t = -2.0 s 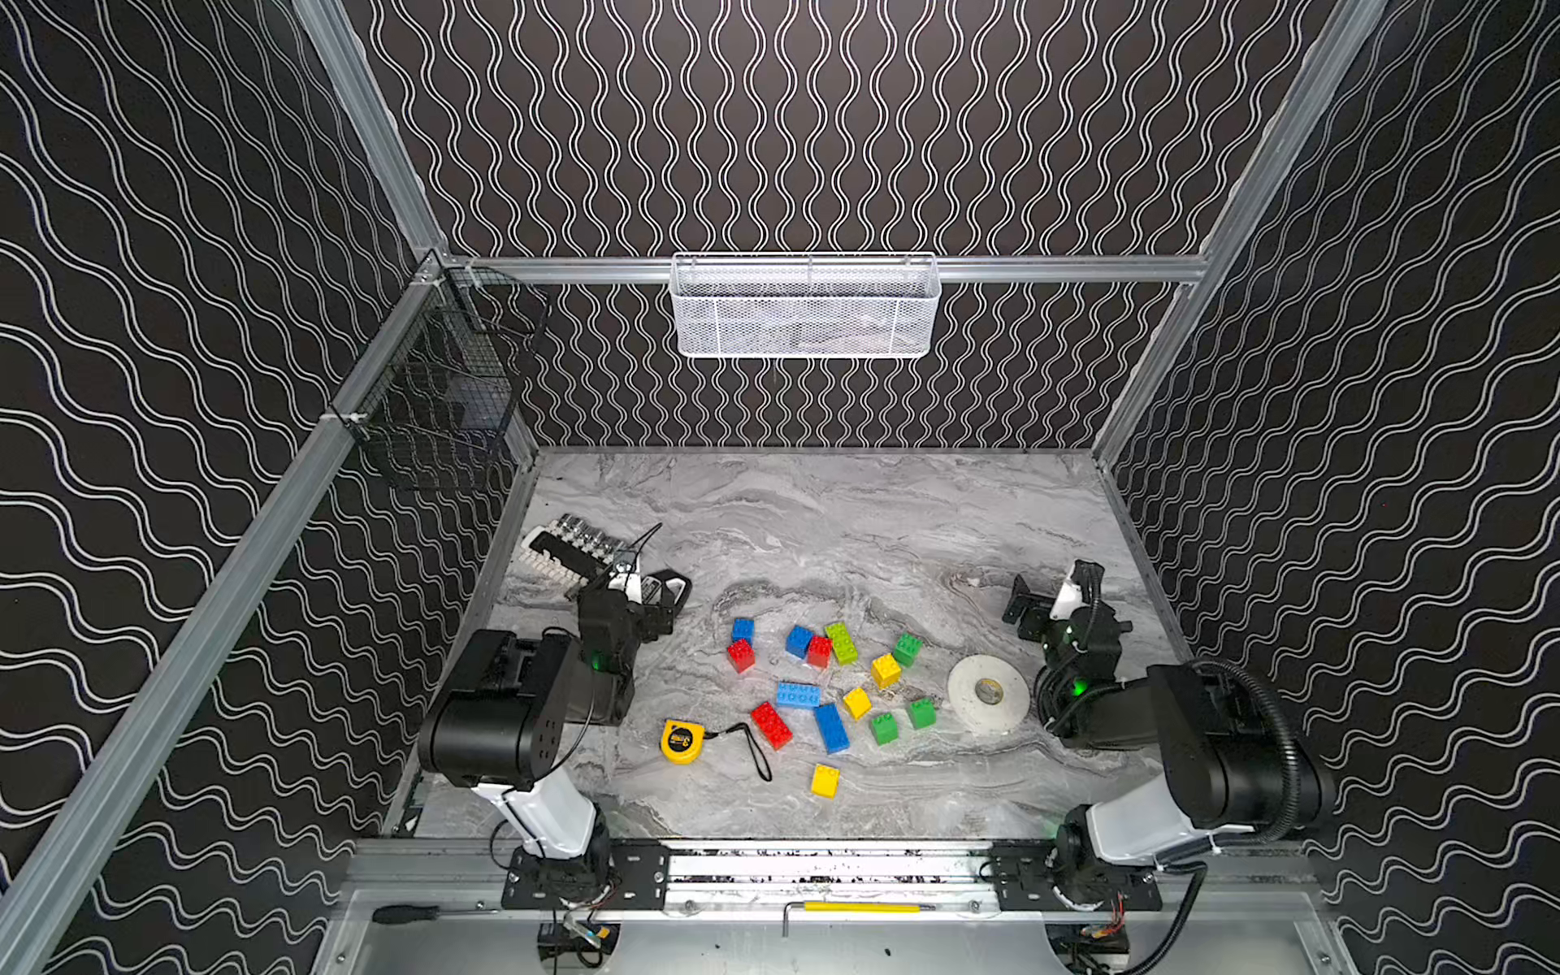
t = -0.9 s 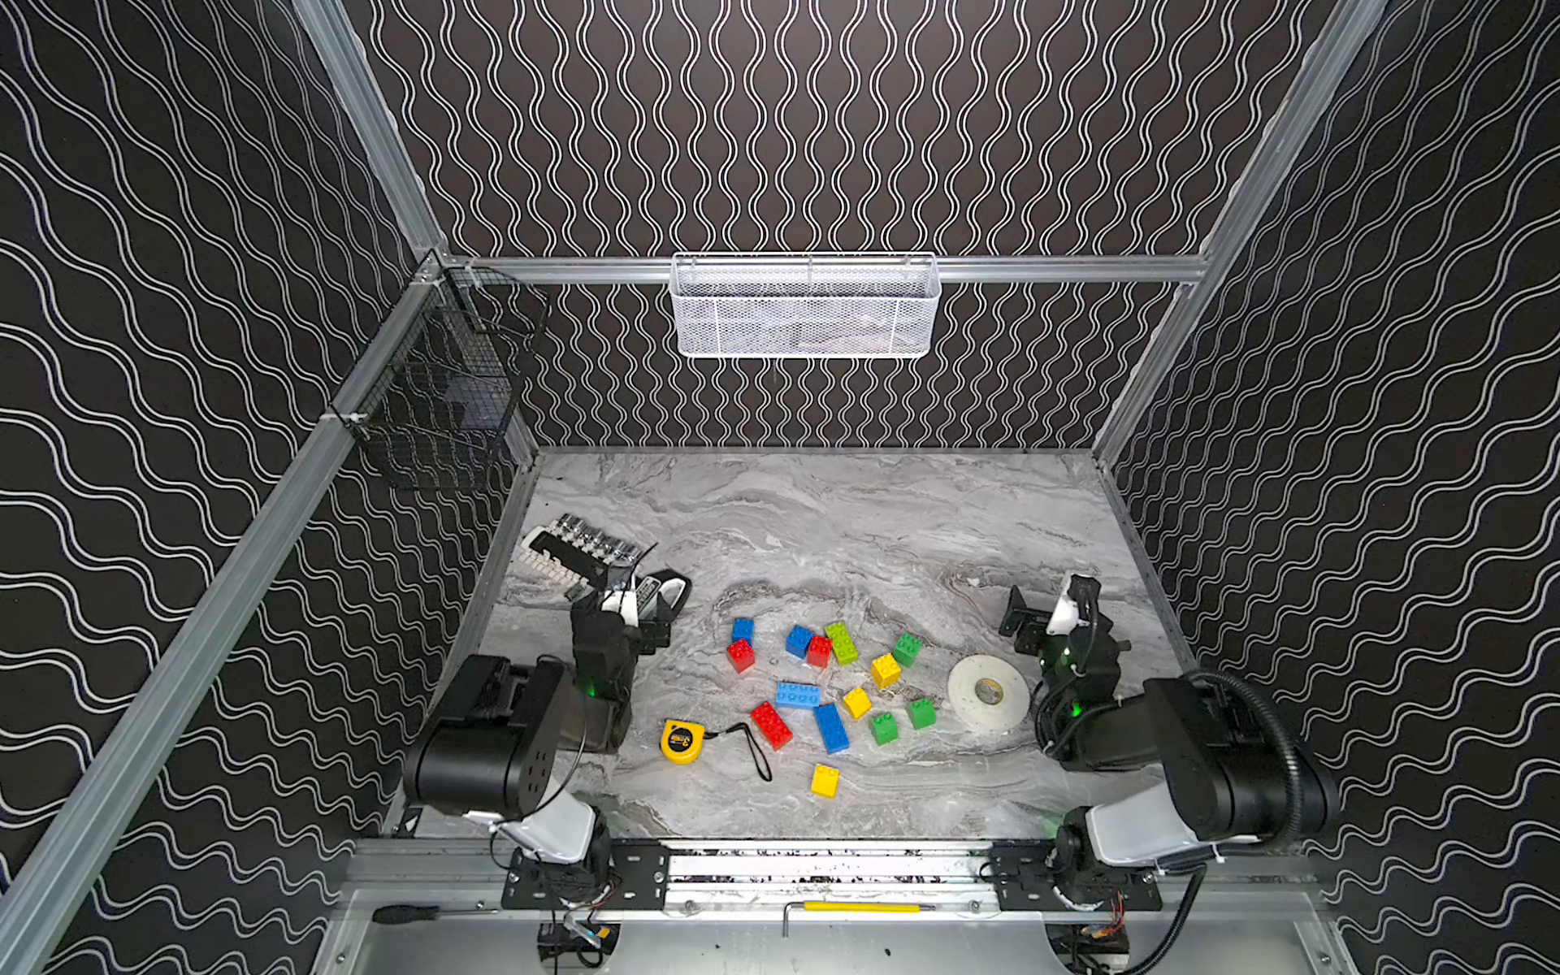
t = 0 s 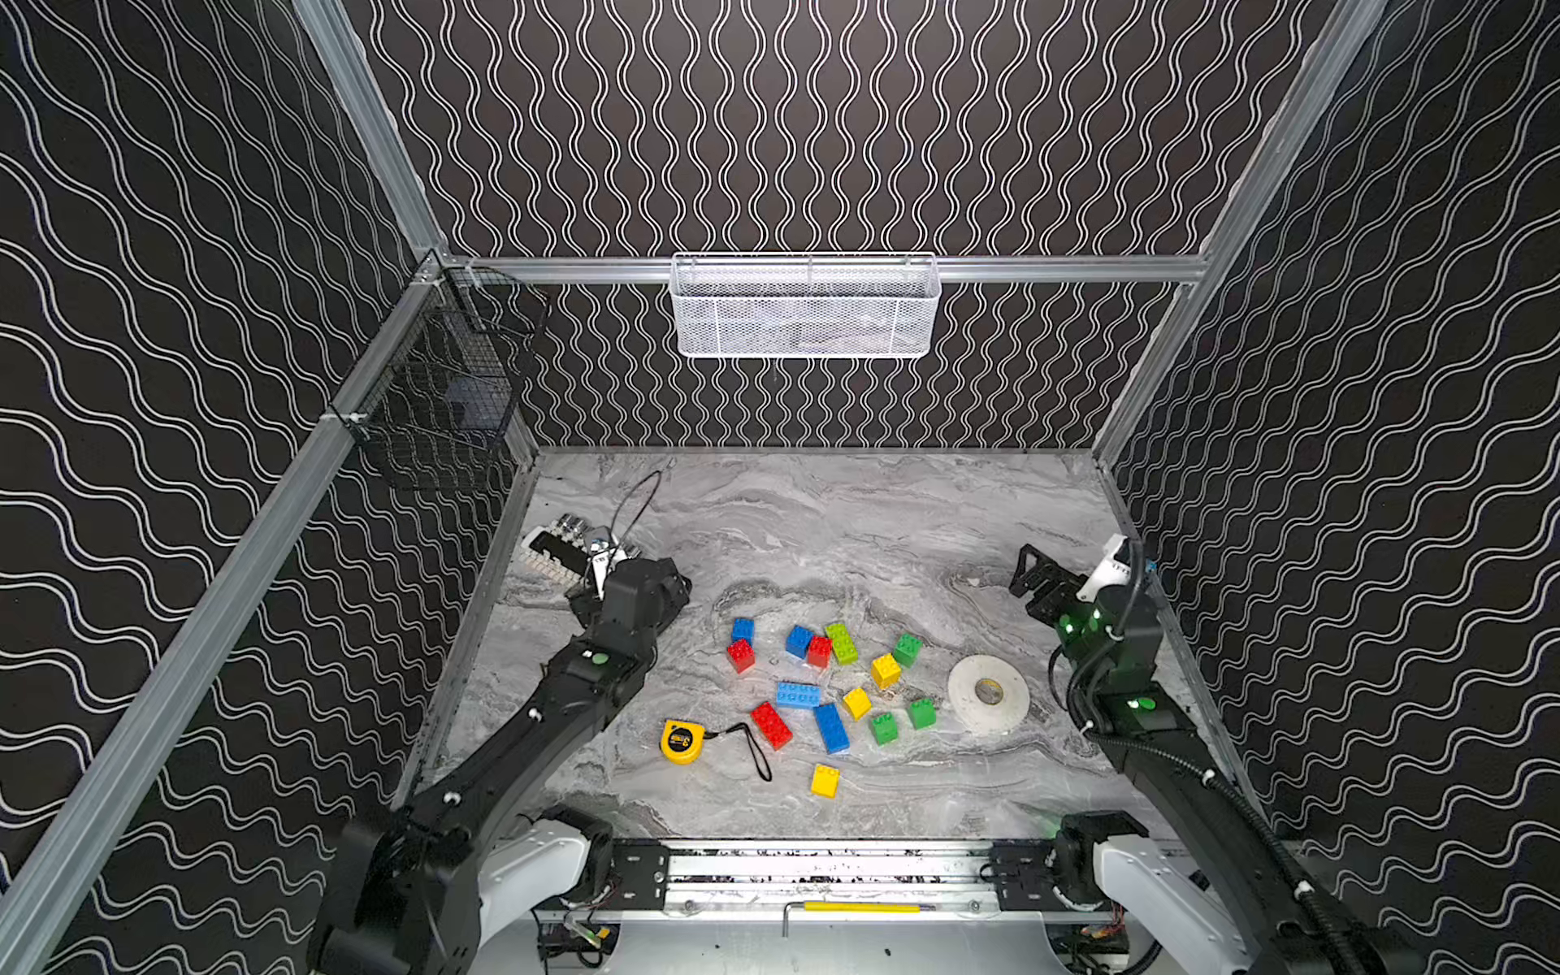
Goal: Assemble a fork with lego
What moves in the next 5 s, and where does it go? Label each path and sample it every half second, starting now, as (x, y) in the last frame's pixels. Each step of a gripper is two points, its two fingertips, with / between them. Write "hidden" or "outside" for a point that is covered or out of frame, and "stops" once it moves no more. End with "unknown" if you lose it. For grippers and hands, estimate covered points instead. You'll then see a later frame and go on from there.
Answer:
robot's left gripper: (601, 586)/(662, 562) (728, 614)/(786, 620) (788, 645)/(843, 665) (800, 646)/(854, 665) (800, 647)/(854, 666) (801, 647)/(854, 666) (802, 650)/(855, 667) (802, 651)/(855, 667) (858, 640)/(907, 664) (892, 637)/(933, 676) (916, 619)/(938, 658)
robot's right gripper: (1026, 548)/(1077, 577) (917, 609)/(962, 619) (906, 631)/(949, 647) (887, 630)/(926, 650) (892, 636)/(922, 648) (898, 638)/(919, 646) (902, 627)/(922, 634) (898, 632)/(931, 642) (978, 641)/(1004, 662) (1010, 621)/(1033, 646) (1015, 615)/(1038, 637)

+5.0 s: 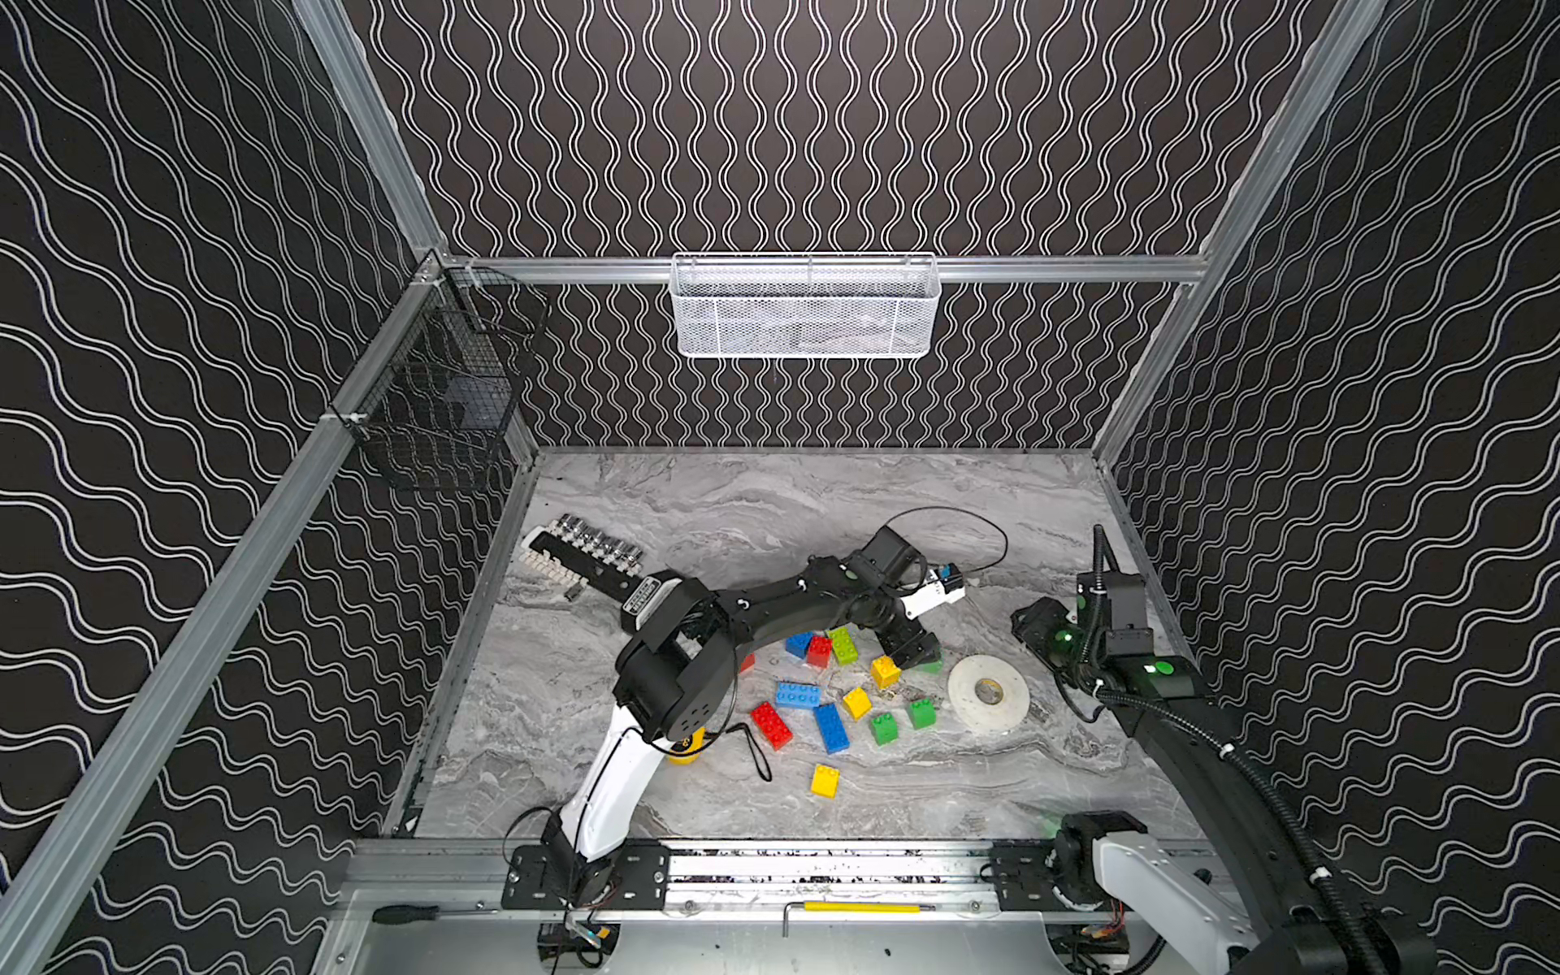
small green brick: (926, 658) hidden hidden (937, 636) (944, 602) (946, 603) (946, 604) hidden hidden hidden hidden
robot's left gripper: (916, 619)/(938, 658) (924, 650)/(936, 677) (924, 653)/(930, 669) (928, 625)/(936, 641) (934, 594)/(943, 612) (940, 598)/(948, 616) (941, 602)/(949, 620) (897, 576)/(925, 619) (797, 621)/(836, 640) (789, 634)/(828, 646) (792, 633)/(829, 644)
robot's right gripper: (1015, 615)/(1038, 637) (1014, 618)/(1037, 641) (1012, 620)/(1034, 643) (1015, 609)/(1041, 631) (960, 581)/(979, 599) (944, 592)/(955, 606) (937, 599)/(944, 609) (928, 612)/(940, 619) (881, 654)/(899, 648) stops

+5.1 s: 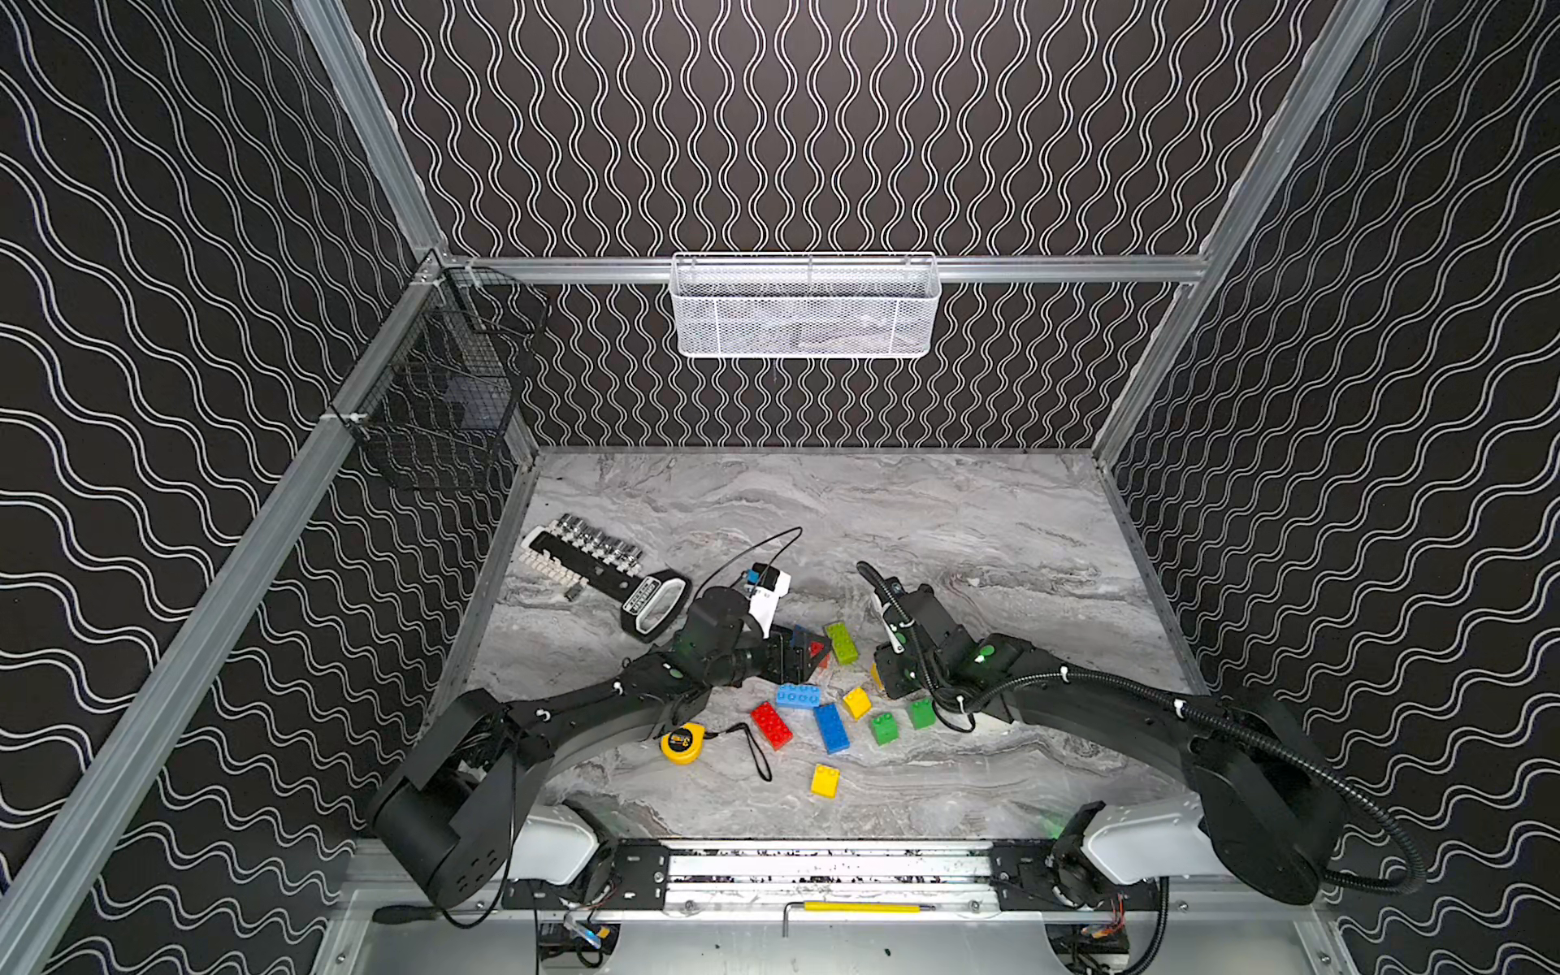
small yellow brick: (885, 670) hidden hidden hidden hidden (817, 670) stops
robot's left gripper: (792, 633)/(830, 644) (790, 628)/(827, 638) (770, 623)/(808, 630) (733, 618)/(774, 621) (718, 622)/(762, 623) (746, 622)/(795, 634) (748, 630)/(792, 638) (742, 626)/(784, 630) stops
robot's right gripper: (878, 659)/(896, 652) (876, 661)/(894, 653) (870, 660)/(888, 652) (829, 660)/(846, 650) (801, 662)/(822, 649) (829, 620)/(865, 611) (834, 633)/(863, 628) (829, 643)/(856, 635) (833, 642)/(855, 636) (835, 646)/(853, 641) (852, 625)/(870, 620)

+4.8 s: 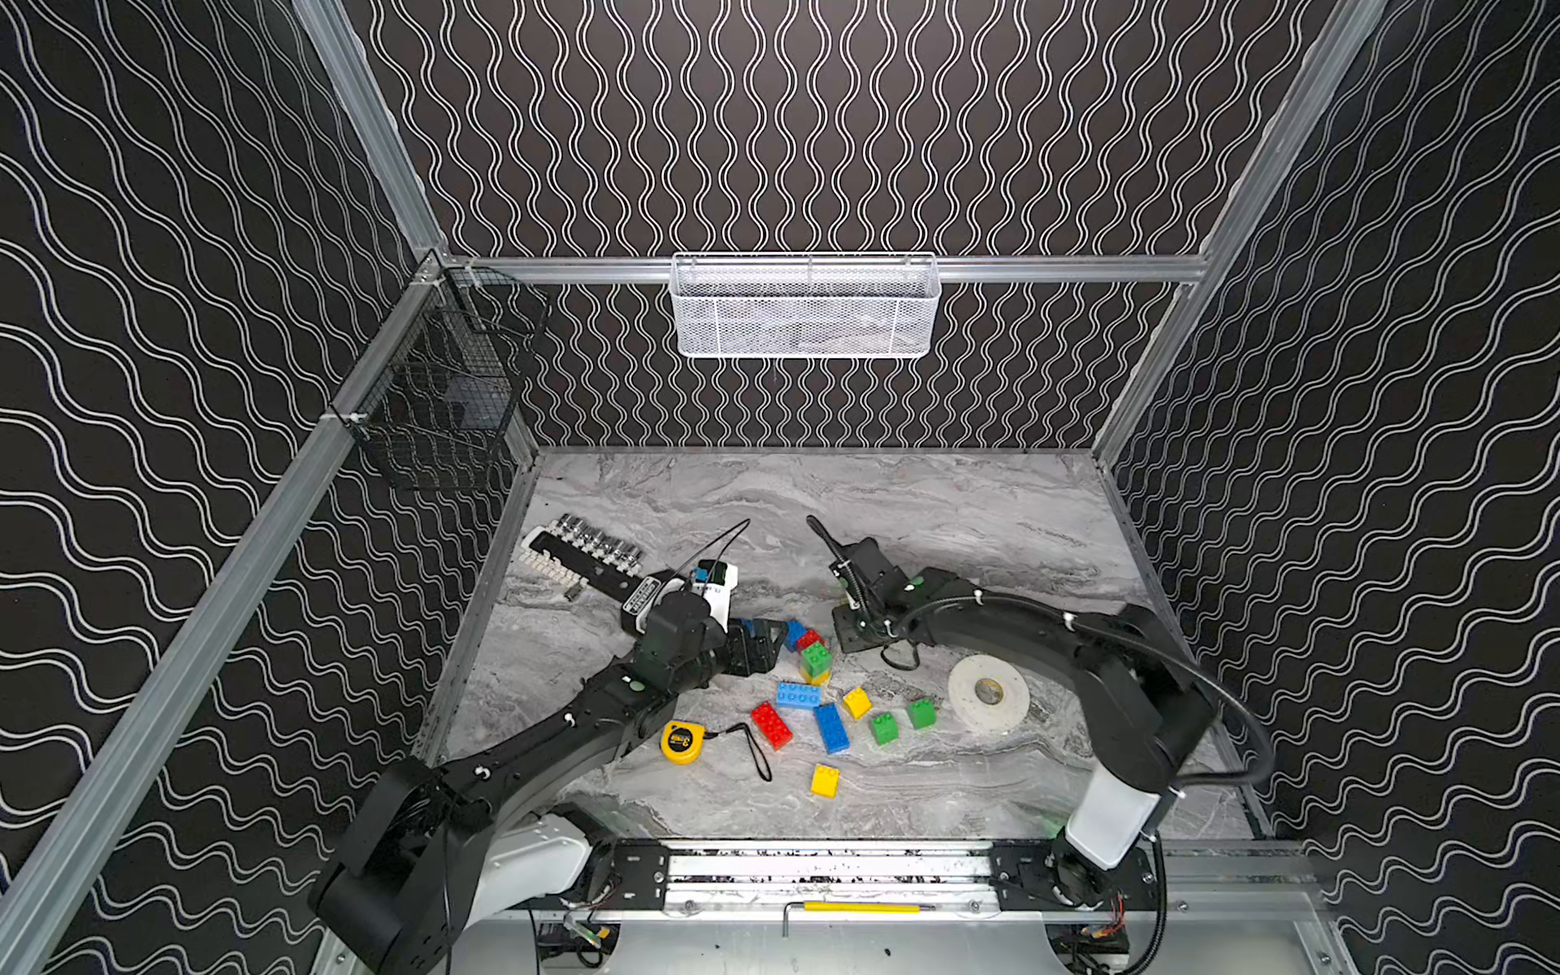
long lime brick: (851, 612) (824, 614) (809, 622) (801, 626) (806, 624) (811, 623) hidden hidden hidden hidden hidden
robot's left gripper: (742, 623)/(786, 627) (733, 643)/(781, 637) (744, 650)/(781, 640) (743, 646)/(776, 636) (743, 645)/(776, 636) (742, 647)/(776, 638) (749, 654)/(785, 651) stops
robot's right gripper: (843, 632)/(861, 628) (821, 633)/(838, 624) (800, 646)/(817, 636) (801, 648)/(818, 638) (803, 640)/(821, 631) (809, 648)/(826, 639) (814, 648)/(831, 639) (811, 648)/(828, 639) (821, 645)/(840, 636) (881, 629)/(900, 627) (882, 657)/(901, 654)

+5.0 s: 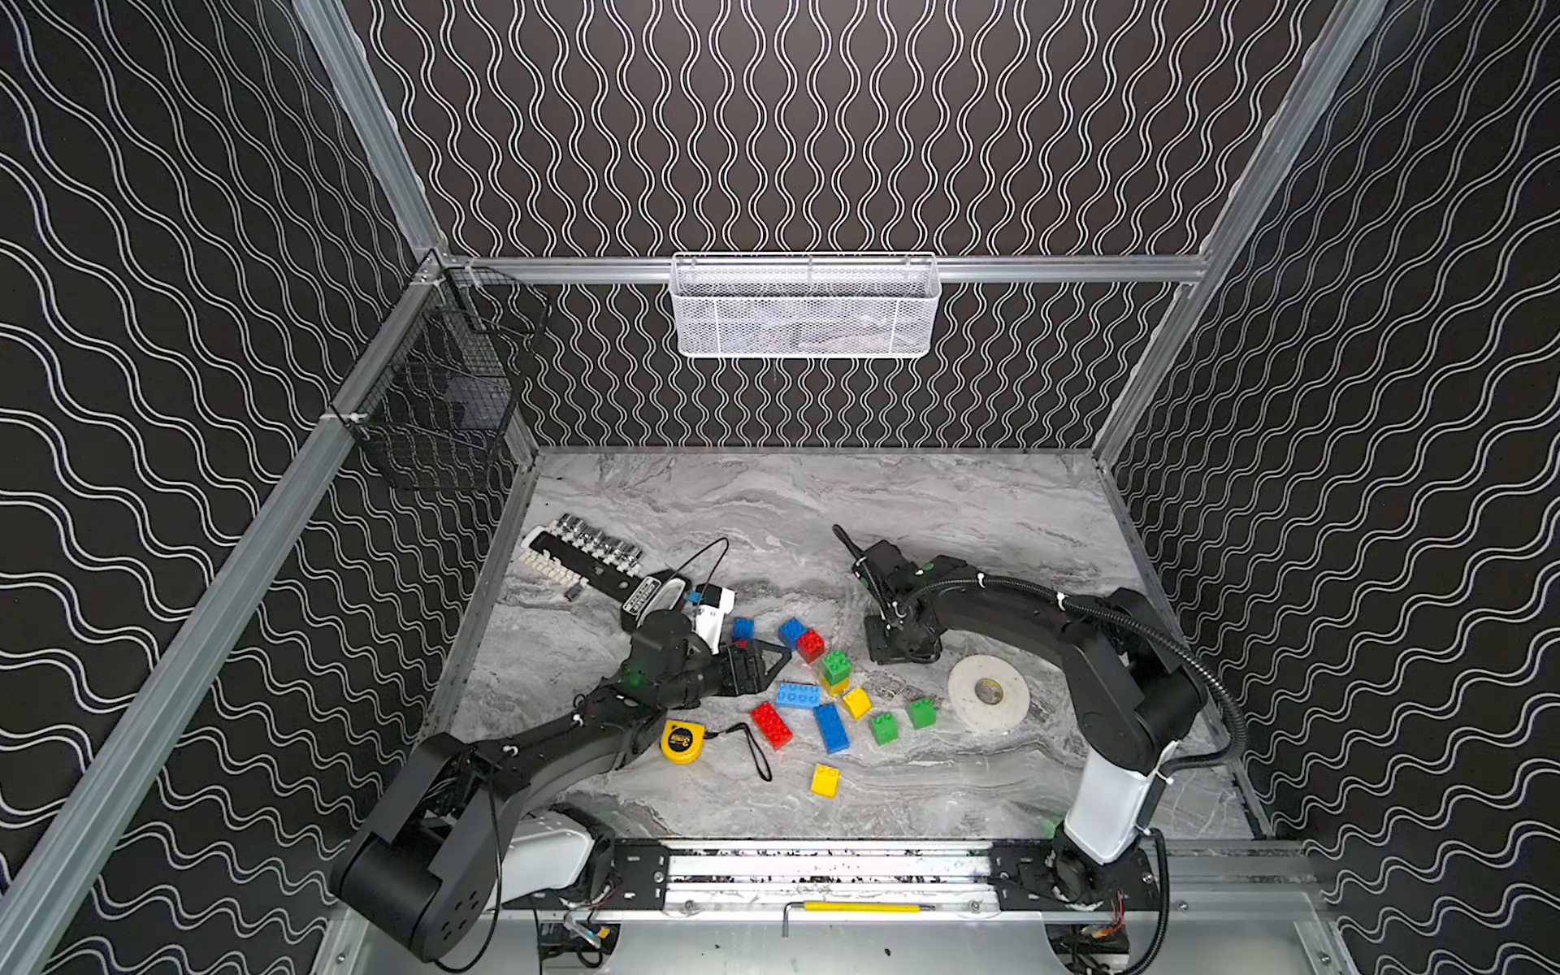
long lime brick: hidden hidden (863, 604) (829, 623) hidden hidden hidden hidden hidden hidden hidden
robot's right gripper: (882, 657)/(901, 654) (880, 663)/(901, 661) (865, 628)/(885, 624) (824, 651)/(842, 642) (825, 659)/(843, 650) (821, 656)/(839, 647) (825, 661)/(843, 653) (826, 666)/(844, 657) stops

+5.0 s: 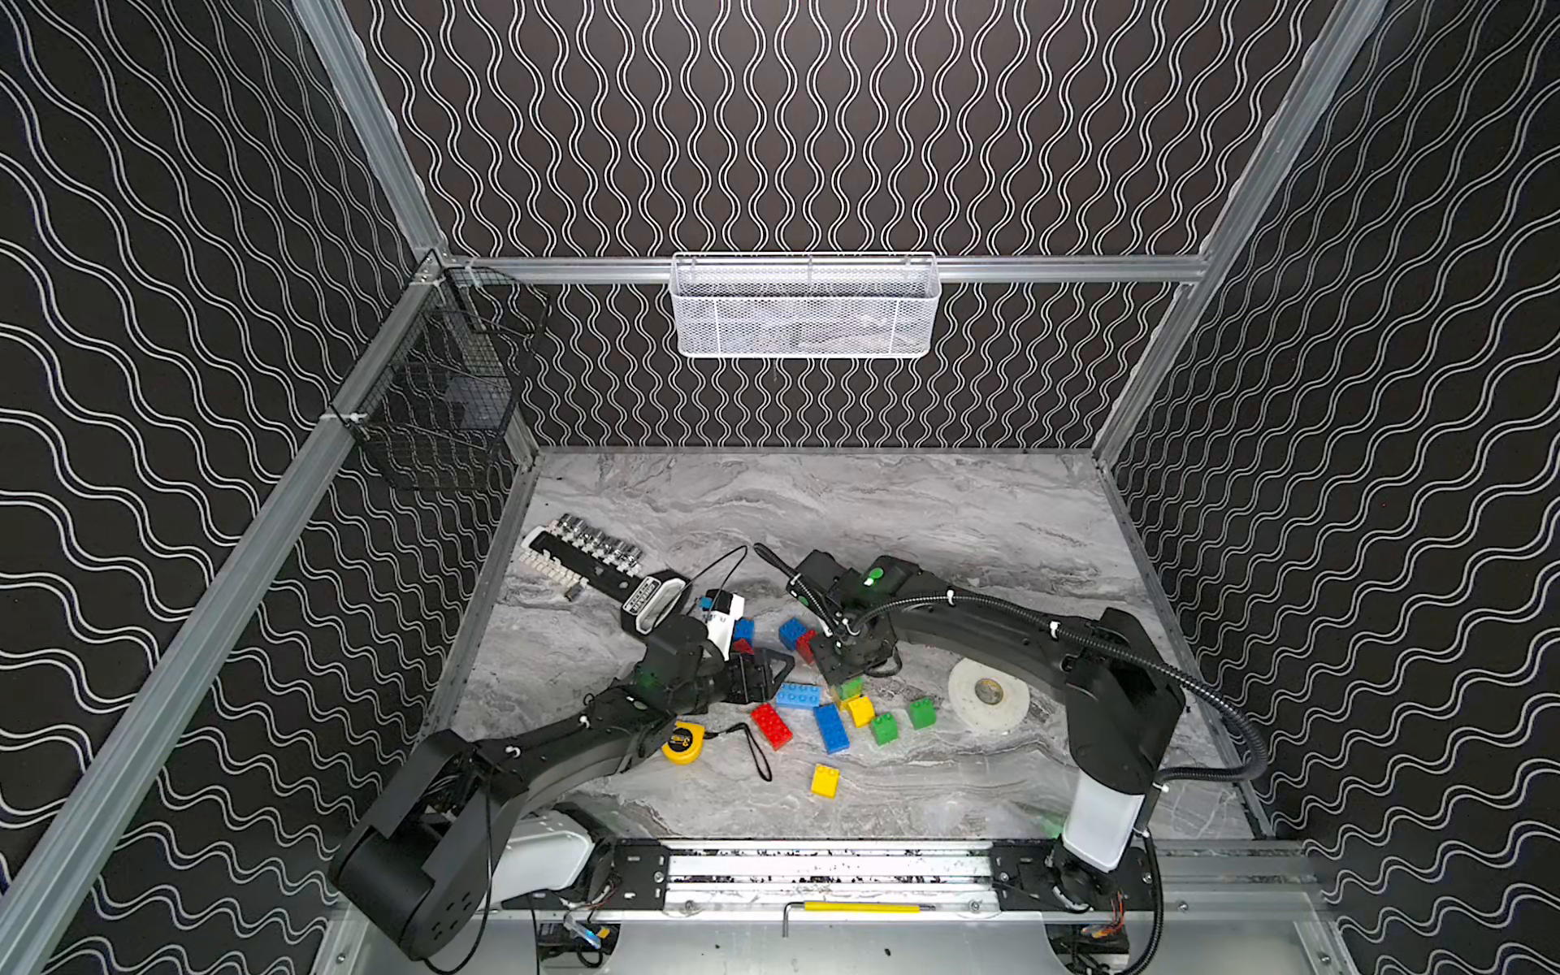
small green brick: (851, 685) (866, 664) (873, 657) (871, 651) (864, 638) (856, 626) hidden hidden hidden hidden (880, 563)
small yellow brick: (853, 697) (867, 674) (873, 668) (873, 666) (868, 654) (860, 640) (860, 637) (860, 636) (870, 624) (873, 607) (873, 589)
long lime brick: hidden hidden hidden hidden hidden (848, 607) hidden hidden (856, 575) (858, 561) (860, 542)
robot's left gripper: (757, 660)/(794, 662) (761, 651)/(798, 653) (782, 648)/(819, 654) (784, 643)/(821, 650) (783, 638)/(820, 645) (767, 632)/(805, 635) (763, 622)/(801, 623) (764, 625)/(800, 626) (759, 608)/(796, 609) (757, 536)/(804, 541) (812, 549)/(859, 565)
robot's right gripper: (832, 672)/(851, 664) (850, 635)/(870, 630) (859, 641)/(877, 635) (846, 636)/(880, 627) (851, 622)/(888, 613) (853, 621)/(891, 613) (839, 614)/(873, 607) (843, 613)/(864, 609) (850, 599)/(869, 594) (879, 583)/(896, 571) (871, 575)/(887, 558)

